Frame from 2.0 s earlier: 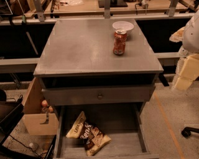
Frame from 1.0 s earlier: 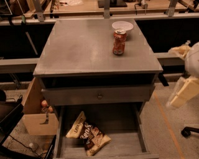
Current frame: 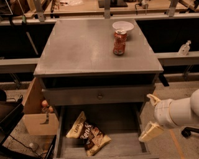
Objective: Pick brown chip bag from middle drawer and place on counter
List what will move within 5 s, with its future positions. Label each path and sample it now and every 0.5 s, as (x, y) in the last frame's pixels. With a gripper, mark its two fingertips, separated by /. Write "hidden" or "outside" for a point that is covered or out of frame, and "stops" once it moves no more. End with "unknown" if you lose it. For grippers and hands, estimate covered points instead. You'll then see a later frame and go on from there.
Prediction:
brown chip bag: (88, 134) (88, 134) (88, 134) (88, 134) (88, 134) (88, 134) (88, 134) (83, 136) (80, 139) (81, 141) (81, 142)
robot gripper with yellow fingers: (147, 95)/(141, 140) (141, 99)/(134, 141) (137, 98)/(130, 139) (124, 103)/(114, 139) (110, 108)/(98, 139) (98, 114)/(84, 142) (88, 123)/(77, 150) (82, 130)/(73, 151) (78, 136)/(74, 147) (78, 137)/(74, 146) (78, 137)/(75, 145)

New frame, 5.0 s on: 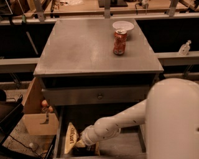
brown chip bag: (81, 142) (77, 143) (74, 131) (71, 112) (69, 94) (71, 88) (78, 70) (93, 44) (99, 25) (65, 21) (42, 18)
red soda can: (120, 42) (120, 42) (120, 42) (120, 42) (120, 42) (120, 42) (120, 42) hidden (118, 36) (109, 35) (110, 35)
robot gripper with yellow fingers: (78, 137)/(75, 145) (74, 135)/(72, 145) (74, 120)/(71, 133) (74, 98)/(70, 115) (74, 77)/(69, 97) (76, 72)/(71, 90) (83, 55)/(76, 71) (99, 29)/(90, 42) (100, 10)/(94, 20) (68, 8)/(61, 17) (45, 2)/(38, 12)

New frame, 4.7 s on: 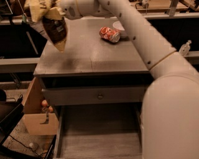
brown chip bag: (47, 19) (39, 17) (35, 18) (34, 20) (31, 23) (30, 24) (34, 23) (39, 19) (47, 12) (62, 18) (76, 26)
robot gripper with yellow fingers: (51, 5)/(44, 15) (42, 1)/(35, 11) (38, 1)/(32, 12) (36, 2)/(31, 15) (34, 3)/(31, 17) (34, 4)/(31, 18) (37, 4)/(32, 16) (41, 2)/(35, 10) (42, 0)/(39, 1) (58, 4)/(55, 12) (69, 13)/(67, 21)

